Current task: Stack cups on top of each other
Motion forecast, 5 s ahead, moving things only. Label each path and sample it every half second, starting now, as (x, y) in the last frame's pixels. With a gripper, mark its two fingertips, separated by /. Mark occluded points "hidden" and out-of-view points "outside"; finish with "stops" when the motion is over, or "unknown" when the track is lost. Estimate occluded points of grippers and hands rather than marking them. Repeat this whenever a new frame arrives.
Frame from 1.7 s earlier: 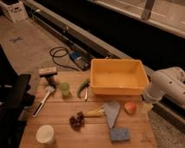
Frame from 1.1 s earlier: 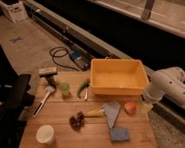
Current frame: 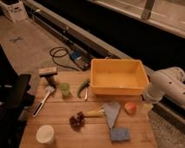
robot's right gripper: (142, 113)/(141, 94) (133, 109)/(129, 90) (112, 112)/(104, 94) (102, 124)/(90, 105) (101, 123)/(89, 104) (87, 122)/(72, 106) (69, 127)/(51, 114) (69, 127)/(50, 114) (64, 137)/(46, 123) (61, 141)/(43, 127) (59, 146)/(41, 132)

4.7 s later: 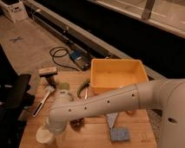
white cup: (46, 135) (46, 135) (48, 132) (52, 124) (59, 107) (66, 93) (67, 91) (68, 85) (70, 74) (68, 75) (65, 77)
robot's right gripper: (60, 144)/(42, 130) (59, 146)/(42, 134) (54, 143)/(48, 138) (53, 134)/(52, 133) (61, 115)/(60, 114) (70, 97)/(69, 96) (71, 97)/(70, 96) (73, 90)/(72, 89) (74, 80)/(73, 79) (72, 79)/(71, 78) (69, 81)/(68, 80)

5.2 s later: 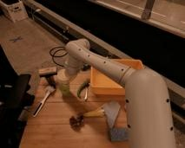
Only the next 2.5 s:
white cup: (64, 77) (64, 78) (64, 79) (64, 80) (64, 81) (63, 82)
robot's right gripper: (68, 82)/(67, 81) (67, 84)/(67, 84) (67, 86)/(66, 86) (69, 88)/(65, 84) (73, 90)/(61, 81) (74, 90)/(60, 79)

